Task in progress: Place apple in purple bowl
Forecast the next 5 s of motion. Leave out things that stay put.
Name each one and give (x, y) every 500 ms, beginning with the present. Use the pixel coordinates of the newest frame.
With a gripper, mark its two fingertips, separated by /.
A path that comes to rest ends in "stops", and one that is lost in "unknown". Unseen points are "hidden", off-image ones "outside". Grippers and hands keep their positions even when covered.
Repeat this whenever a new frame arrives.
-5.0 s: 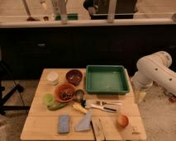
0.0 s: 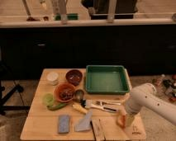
red and yellow apple: (123, 121) (120, 118) (117, 115) (114, 112) (111, 110) (108, 107) (105, 104) (103, 101) (100, 99) (97, 96) (94, 93)
robot's right gripper: (126, 124)/(121, 105) (126, 126)/(121, 107) (126, 126)/(122, 109) (125, 122)/(123, 114) (125, 117)/(125, 116) (125, 116)/(125, 115) (122, 111)/(122, 110) (116, 107)/(116, 106) (108, 103)/(108, 102) (102, 98)/(101, 97) (98, 94)/(97, 93)

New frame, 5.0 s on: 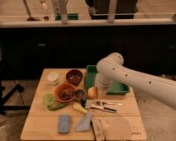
red and yellow apple: (94, 93) (92, 91) (89, 89) (87, 87) (85, 85) (83, 83) (80, 81) (78, 79) (76, 77) (74, 75) (72, 74)
robot's right gripper: (98, 94)/(97, 93) (91, 90)/(91, 89) (87, 87)/(86, 86) (84, 84)/(83, 83) (82, 83)/(82, 82) (81, 81)/(80, 80) (79, 79)/(79, 78) (78, 78)/(77, 77) (76, 77)/(76, 76) (76, 76)/(75, 75) (75, 76)/(74, 74)

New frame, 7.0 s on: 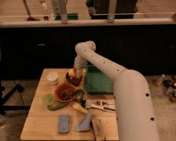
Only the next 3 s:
red and yellow apple: (73, 73) (74, 73) (75, 73) (75, 73) (75, 72) (76, 74) (76, 75)
robot's right gripper: (76, 74)/(76, 73) (77, 74)/(76, 74) (77, 74)/(77, 73) (78, 74)/(77, 73) (79, 77)/(76, 71) (80, 80)/(75, 67) (80, 80)/(75, 67)

